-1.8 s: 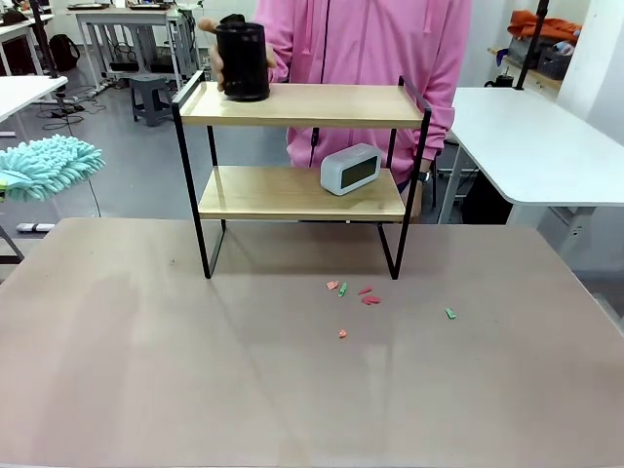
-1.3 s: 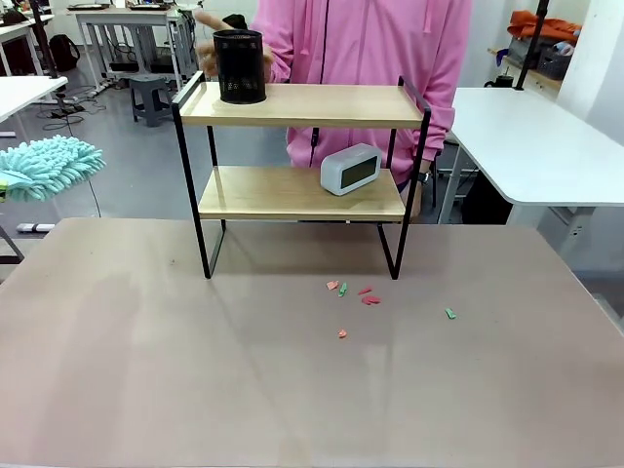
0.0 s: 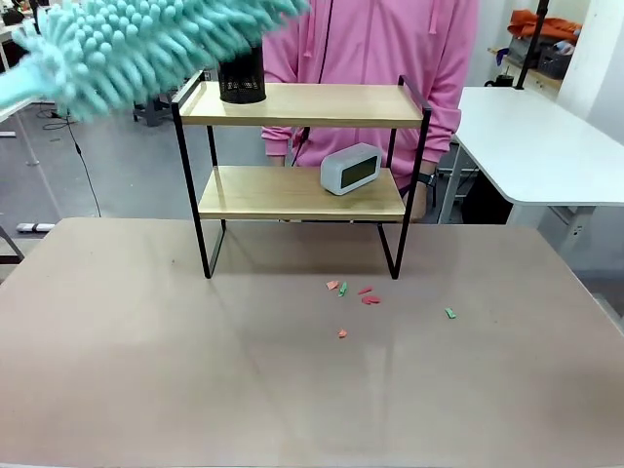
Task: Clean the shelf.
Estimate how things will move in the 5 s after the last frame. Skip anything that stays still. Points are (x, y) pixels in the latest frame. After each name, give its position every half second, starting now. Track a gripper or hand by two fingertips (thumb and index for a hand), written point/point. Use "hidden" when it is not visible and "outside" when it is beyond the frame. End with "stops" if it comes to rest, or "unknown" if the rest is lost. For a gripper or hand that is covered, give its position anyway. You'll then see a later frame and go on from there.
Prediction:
turquoise microfiber duster: (127, 51) (182, 138) (236, 226) (269, 279) (268, 279) (267, 277) stops
hand on the left: (288, 206)/(284, 220) (294, 206)/(290, 220) (301, 206)/(297, 220) (305, 206)/(301, 220) outside outside outside outside outside outside outside
robot's left gripper: outside outside/(4, 200) (58, 257)/(67, 263) (96, 285)/(102, 291) (94, 282)/(101, 288) (91, 281)/(97, 287) (89, 281)/(96, 287) (87, 277)/(94, 284) (90, 279)/(97, 285) (92, 272)/(99, 278) (78, 247)/(113, 282)
robot's right gripper: outside outside (545, 201)/(556, 153) (436, 221)/(430, 172) (413, 292)/(410, 246) (430, 320)/(436, 274) (422, 299)/(429, 250) (406, 296)/(408, 274) (403, 285)/(403, 278) (402, 295)/(403, 286) (403, 291)/(404, 283)

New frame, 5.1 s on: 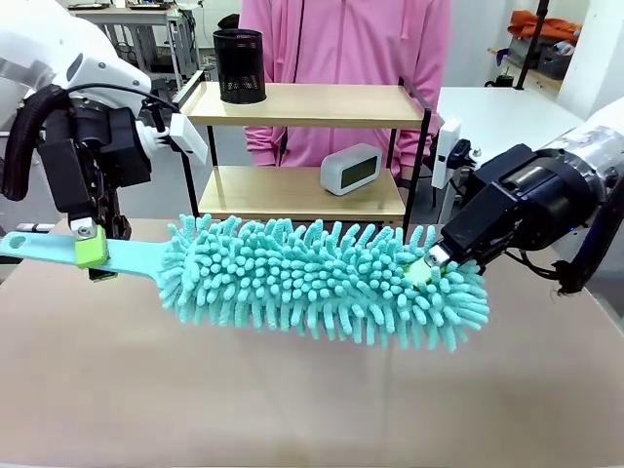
turquoise microfiber duster: (267, 274) (306, 278) (372, 226) (466, 121) (514, 149) (563, 177) (571, 186) (569, 191) (569, 190) (569, 187) (527, 137)
hand on the right: (397, 207)/(402, 220) (397, 206)/(402, 220) (395, 206)/(400, 219) (394, 205)/(399, 219) (404, 202)/(409, 216) (413, 199)/(420, 214) (459, 181)/(456, 195) (513, 161)/(499, 172) (515, 158)/(500, 169) (515, 155)/(500, 167) (485, 133)/(477, 145)
robot's left gripper: (75, 242)/(115, 283) (67, 212)/(112, 260) (29, 117)/(66, 168) (61, 117)/(69, 162) stops
robot's right gripper: (403, 291)/(404, 283) (407, 291)/(408, 283) (484, 274)/(487, 264) outside outside outside (612, 220)/(616, 212) (613, 220)/(617, 211) (613, 225)/(621, 207) (608, 233)/outside (613, 232)/outside

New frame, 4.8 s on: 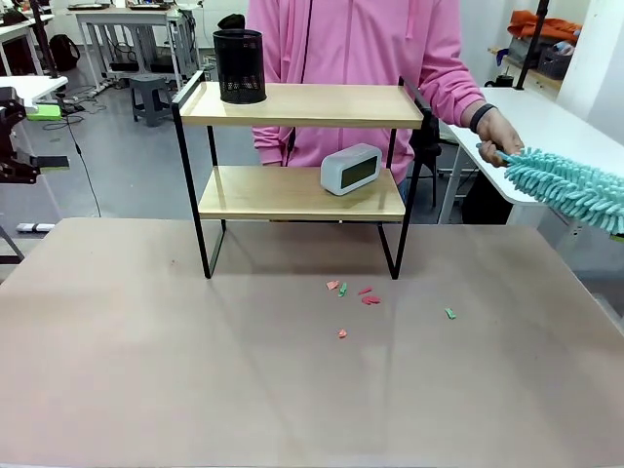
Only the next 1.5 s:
turquoise microfiber duster: (567, 183) (468, 67) (395, 36) (381, 35)
hand on the right: (514, 153)/(499, 165) (441, 104)/(443, 115) (381, 78)/(387, 88) (366, 75)/(374, 84)
robot's right gripper: (612, 235)/outside (588, 217)/(617, 161) (475, 242)/(484, 187) (477, 241)/(486, 186)

